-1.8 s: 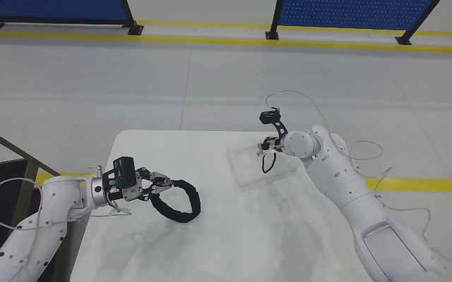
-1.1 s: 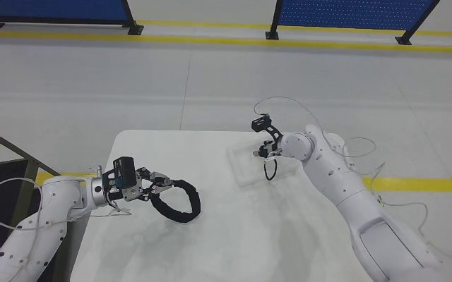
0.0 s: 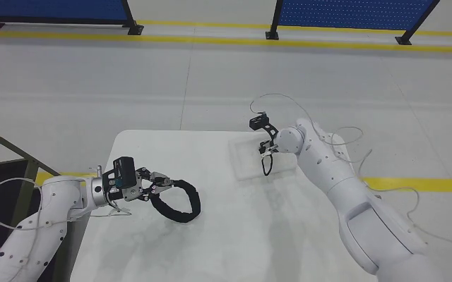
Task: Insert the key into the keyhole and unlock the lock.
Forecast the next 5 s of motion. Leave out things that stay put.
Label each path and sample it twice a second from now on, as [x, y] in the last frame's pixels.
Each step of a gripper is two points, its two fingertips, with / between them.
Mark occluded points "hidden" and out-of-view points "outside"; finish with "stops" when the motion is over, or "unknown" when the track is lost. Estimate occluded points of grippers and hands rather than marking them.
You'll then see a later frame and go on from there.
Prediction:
black chain lock: [176, 201] [176, 201] [176, 201] [176, 201] [176, 201] [176, 201] [176, 201] [191, 198] [201, 197] [210, 195] [214, 197]
key with ring: [262, 154] [265, 154] [267, 154] [262, 156] [250, 161] [232, 172] [232, 173] [234, 192] [235, 195] [234, 198] [233, 200]
robot's left gripper: [171, 177]/[171, 178] [171, 177]/[171, 178] [171, 177]/[171, 178] [171, 177]/[171, 178] [171, 177]/[171, 178] [171, 177]/[171, 178] [171, 177]/[171, 178] [199, 182]/[199, 183] [215, 181]/[215, 181] [215, 180]/[215, 181] [218, 182]/[218, 183]
robot's right gripper: [259, 151]/[260, 151] [267, 152]/[267, 152] [266, 153]/[267, 152] [266, 157]/[266, 157] [249, 163]/[249, 163] [231, 174]/[232, 174] [231, 175]/[231, 175] [234, 195]/[234, 194] [234, 200]/[235, 199] [233, 200]/[233, 200] [232, 203]/[233, 202]

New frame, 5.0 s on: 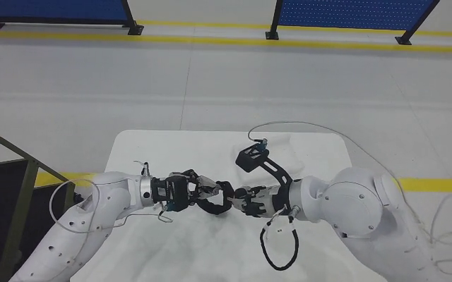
black chain lock: [214, 197] [220, 198] [221, 199] [222, 200] stops
key with ring: [233, 200] [227, 204] [229, 202] [231, 200] [233, 198] [233, 198] [232, 198] [232, 198] [232, 197] [229, 195] [224, 193]
robot's left gripper: [218, 182]/[218, 183] [225, 184]/[225, 185] [228, 187]/[228, 188] [228, 188]/[228, 188] [229, 187]/[229, 188] [230, 186]/[230, 187] [230, 187]/[230, 187] [232, 188]/[232, 189] stops
robot's right gripper: [232, 203]/[233, 202] [227, 207]/[227, 206] [229, 203]/[230, 203] [232, 202]/[233, 202] [233, 201]/[234, 201] [232, 201]/[232, 201] [232, 201]/[233, 201] [232, 200]/[233, 200] [232, 199]/[233, 199] [232, 197]/[232, 196] [226, 195]/[230, 194]

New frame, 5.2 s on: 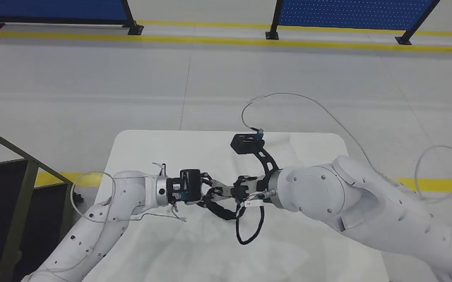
key with ring: [222, 192] [216, 184] [218, 185] hidden hidden hidden hidden hidden hidden hidden [222, 191]
robot's left gripper: [231, 186]/[231, 187] [222, 177]/[222, 178] [219, 178]/[219, 179] [216, 175]/[216, 175] [218, 176]/[218, 176] [225, 177]/[225, 177] [226, 176]/[226, 177] [227, 182]/[227, 183] [227, 186]/[227, 187] stops
robot's right gripper: [220, 191]/[238, 187] [212, 186]/[249, 175] [225, 226]/[242, 179] [225, 222]/[243, 174] [221, 223]/[232, 166] [215, 224]/[225, 168] [217, 220]/[228, 165] [232, 216]/[232, 160] [230, 199]/[229, 181] [224, 194]/[224, 193] [225, 185]/[225, 184]

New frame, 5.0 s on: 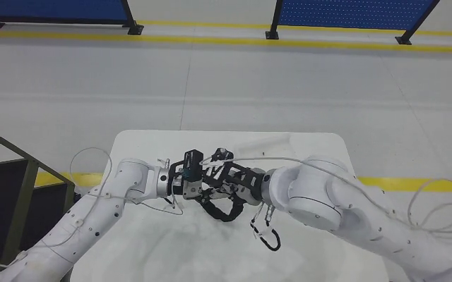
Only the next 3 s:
black chain lock: [222, 202] [225, 205] [221, 206] [218, 207] [213, 209] stops
key with ring: [222, 191] [221, 193] [218, 200] [214, 207] [205, 228] stops
robot's left gripper: [230, 187]/[230, 188] [228, 183]/[228, 184] [212, 179]/[212, 179] [199, 172]/[203, 198] [180, 128]/[186, 173] [183, 96]/[187, 146] [177, 76]/[182, 127]
robot's right gripper: [225, 185]/[225, 184] [226, 189]/[229, 186] [230, 208]/[257, 171] [232, 205]/[254, 164] [235, 180]/[249, 138] [241, 137]/[260, 96] [240, 122]/[262, 82]

